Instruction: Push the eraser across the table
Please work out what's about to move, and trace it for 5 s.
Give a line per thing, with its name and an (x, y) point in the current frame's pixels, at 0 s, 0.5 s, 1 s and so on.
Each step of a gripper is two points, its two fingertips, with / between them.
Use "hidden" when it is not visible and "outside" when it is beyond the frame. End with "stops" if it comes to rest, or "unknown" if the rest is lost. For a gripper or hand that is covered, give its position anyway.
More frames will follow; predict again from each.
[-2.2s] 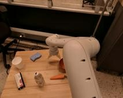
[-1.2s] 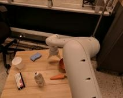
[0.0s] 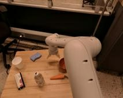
black and white rectangular eraser: (20, 81) (20, 81) (20, 81) (20, 81) (20, 81) (20, 81) (20, 81) (20, 81) (20, 81) (20, 81) (22, 80)
robot's right gripper: (47, 58)/(58, 57) (41, 54)/(53, 52) (29, 57)/(41, 50) (19, 66)/(31, 56) (13, 72)/(25, 60) (11, 72)/(24, 61) outside/(12, 67) outside/(3, 78) outside/(1, 84) (7, 86)/(8, 85) (16, 82)/(16, 81)

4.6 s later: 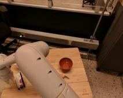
black and white rectangular eraser: (20, 81) (23, 80) (36, 74) (36, 74) (36, 74) (36, 74) (36, 73) (37, 72) (37, 69) (38, 66) (38, 65)
robot's right gripper: (9, 85)/(10, 84) (18, 81)/(19, 80) (30, 73)/(31, 73) (33, 72)/(34, 71) (23, 77)/(24, 77) (21, 86)/(22, 86) (28, 86)/(29, 85) (34, 83)/(34, 82) (34, 78)/(34, 78) (36, 74)/(37, 74) (34, 70)/(35, 70)

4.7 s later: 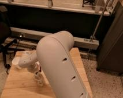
black and white rectangular eraser: (38, 65) (38, 65) (38, 65) (38, 65) (38, 65) (39, 64) (43, 62) (46, 60) (46, 59) (46, 59) (46, 58)
robot's right gripper: (36, 72)/(36, 72) (31, 70)/(32, 69) (26, 66)/(27, 65) (23, 66)/(24, 65) (26, 68)/(27, 68) (33, 67)/(33, 67) (42, 67)/(42, 67) (44, 64)/(44, 64) (34, 67)/(35, 67) (33, 65)/(33, 65) (36, 65)/(37, 65)

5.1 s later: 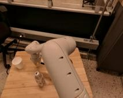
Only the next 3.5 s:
black and white rectangular eraser: (46, 58) (47, 57) (47, 56) (48, 56) (48, 56) (48, 56) (49, 55) (49, 54)
robot's right gripper: (37, 65)/(38, 65) (42, 61)/(42, 61) (46, 58)/(46, 57) (40, 60)/(40, 59) (38, 64)/(39, 63) (41, 63)/(42, 63) (47, 62)/(48, 61) (48, 58)/(49, 58)

